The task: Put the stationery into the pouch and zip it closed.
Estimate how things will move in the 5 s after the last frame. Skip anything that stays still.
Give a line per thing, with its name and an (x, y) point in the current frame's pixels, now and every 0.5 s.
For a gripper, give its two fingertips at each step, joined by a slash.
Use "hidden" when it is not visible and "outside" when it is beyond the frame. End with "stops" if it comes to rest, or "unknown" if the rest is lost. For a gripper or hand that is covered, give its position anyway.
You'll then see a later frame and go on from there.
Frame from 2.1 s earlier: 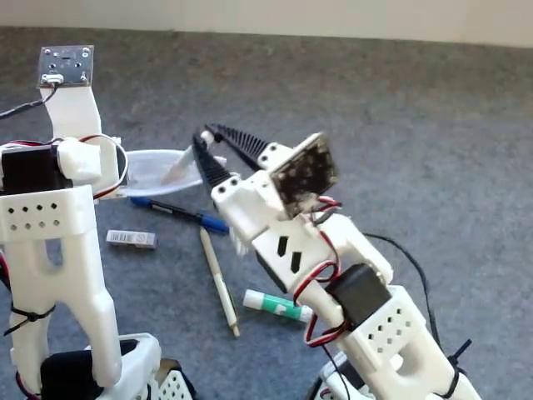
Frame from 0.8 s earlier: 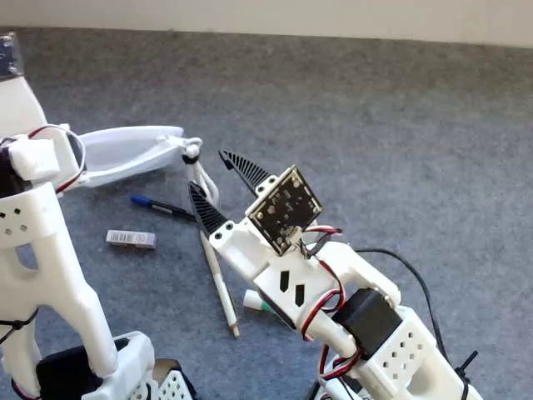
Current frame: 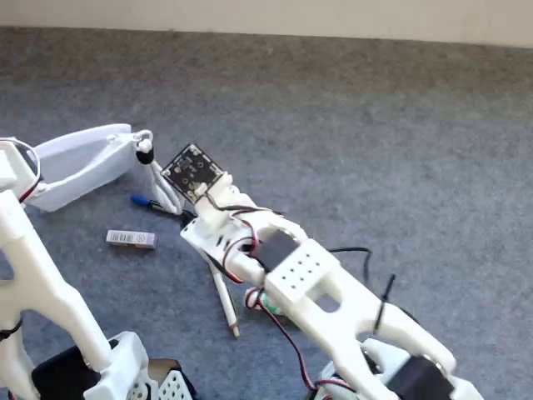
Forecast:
blue and black marker: (181, 213) (181, 213) (184, 214) (193, 216) (226, 218) (264, 220) (273, 228) (274, 237) (275, 239) (275, 242) (275, 245)
right gripper: (182, 212)/(212, 189) (190, 222)/(213, 201) (195, 227)/(211, 210) (198, 225)/(206, 215) (227, 224)/(234, 217) (262, 225)/(270, 219) (265, 225)/(276, 218) (261, 224)/(274, 217) (257, 221)/(272, 213) (254, 217)/(271, 209) (256, 215)/(270, 209)

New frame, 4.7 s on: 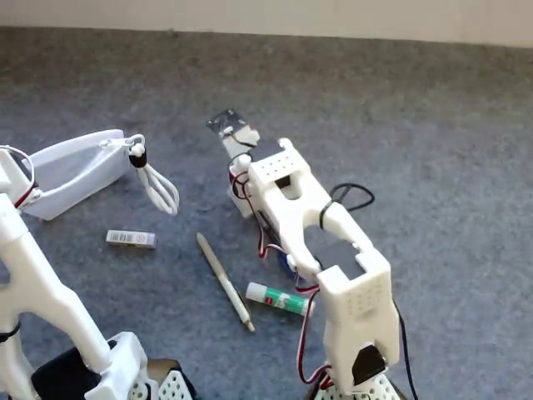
translucent white zipper pouch: (75, 173) (83, 171) (130, 168) (175, 170) stops
blue and black marker: (276, 242) (274, 247) (274, 242) (275, 230) (270, 224) (249, 207) (229, 183) (215, 162) (198, 140) (190, 145) (184, 169)
left gripper: (24, 200)/(21, 193) (32, 196)/(29, 190) (76, 189)/(75, 182) (119, 185)/(119, 178) stops
right gripper: (252, 216)/(271, 208) (258, 215)/(270, 210) (260, 206)/(270, 202) (261, 190)/(273, 185) (257, 184)/(271, 178) (240, 173)/(258, 167) (225, 155)/(246, 148) (214, 140)/(239, 132) (196, 112)/(219, 106) (190, 119)/(209, 115) (197, 137)/(220, 125)

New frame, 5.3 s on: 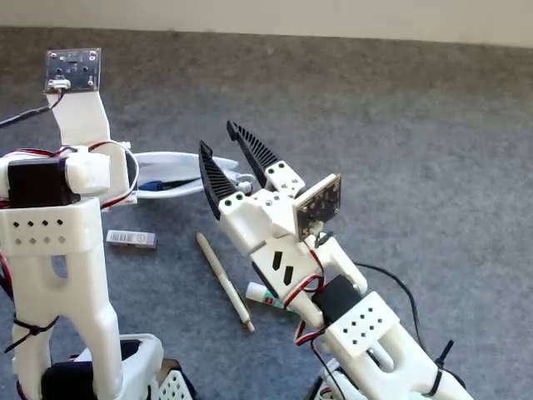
translucent white zipper pouch: (176, 174) (169, 174) (135, 173) (87, 163) (39, 154) (8, 150) (5, 152) (5, 152) (7, 151) (11, 151) (15, 150)
blue and black marker: (178, 183) (178, 183) hidden hidden hidden (2, 162) hidden hidden hidden hidden (5, 167)
left gripper: (120, 188)/(120, 181) (114, 189)/(113, 181) (82, 190)/(80, 182) outside outside outside outside outside outside outside outside
right gripper: (202, 142)/(229, 122) (197, 157)/(223, 136) (197, 168)/(222, 149) (184, 192)/(209, 172) (171, 216)/(196, 195) (147, 235)/(170, 213) (123, 244)/(142, 223) (126, 246)/(138, 228) (133, 244)/(141, 230) (146, 247)/(154, 234) (158, 250)/(167, 237)

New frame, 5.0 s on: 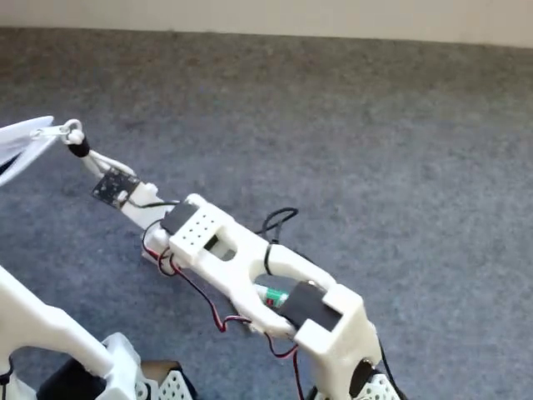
translucent white zipper pouch: (15, 150) (59, 141) (115, 145) (130, 151) (133, 159) (136, 164) stops
blue and black marker: (5, 167) (56, 149) (111, 155) hidden hidden hidden hidden hidden hidden hidden hidden
eraser with barcode sleeve: hidden (166, 236) (207, 217) (241, 217) (272, 223) (296, 228) (295, 229) (294, 231) (291, 228) (275, 207) (239, 185)
left gripper: outside (18, 173)/(15, 167) (62, 170)/(60, 163) (77, 174)/(75, 166) (81, 180)/(79, 172) (84, 184)/(82, 177) stops
right gripper: (158, 250)/(167, 237) (162, 244)/(170, 230) (203, 227)/(215, 214) (236, 223)/(250, 212) (264, 222)/(279, 215) (286, 221)/(302, 217) (285, 220)/(301, 216) (285, 219)/(300, 215) (280, 214)/(296, 209) (260, 195)/(279, 186) (222, 175)/(240, 163)

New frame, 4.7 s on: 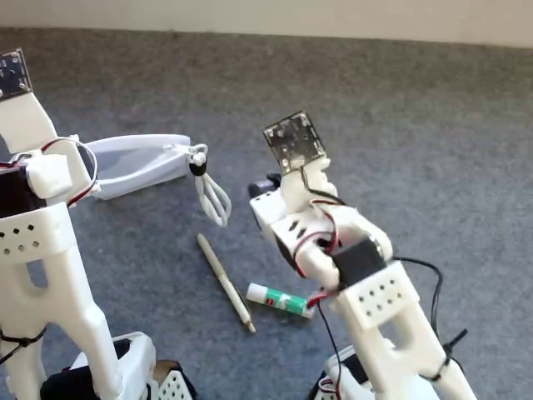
translucent white zipper pouch: (135, 165) (135, 165) (135, 165) (135, 165) (135, 165) (134, 164) (134, 162) (134, 164) (133, 165) (129, 164) (123, 163)
eraser with barcode sleeve: (268, 198) (220, 176) (182, 156) (150, 139) (132, 131) (133, 137) (133, 143) hidden hidden hidden hidden
right gripper: (252, 188)/(272, 177) (202, 167)/(220, 153) (163, 148)/(180, 133) (132, 131)/(148, 115) (113, 122)/(131, 105) (114, 128)/(135, 106) (114, 133)/(140, 107) (117, 150)/(143, 123) (122, 172)/(147, 143) (157, 221)/(181, 193) (190, 262)/(214, 239)

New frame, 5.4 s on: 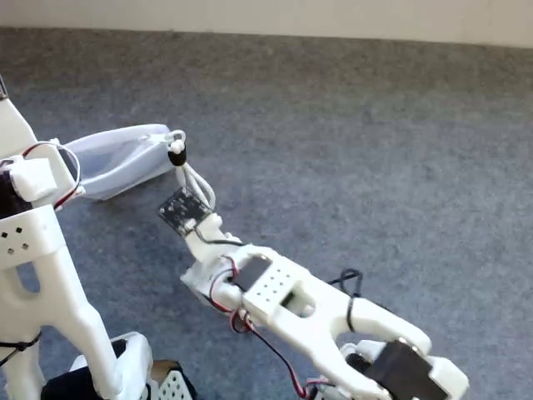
beige pen: (226, 282) (226, 282) (230, 284) (222, 283) (214, 281) (207, 280) (197, 263) (187, 246) (173, 205) (175, 172) (140, 152)
right gripper: (197, 270)/(219, 249) (202, 266)/(223, 248) (210, 262)/(219, 256) (198, 261)/(208, 253) (186, 260)/(196, 250) (174, 258)/(185, 247) (168, 244)/(179, 232) (162, 230)/(173, 217) (145, 185)/(162, 170) (152, 151)/(172, 135) (117, 133)/(134, 120)

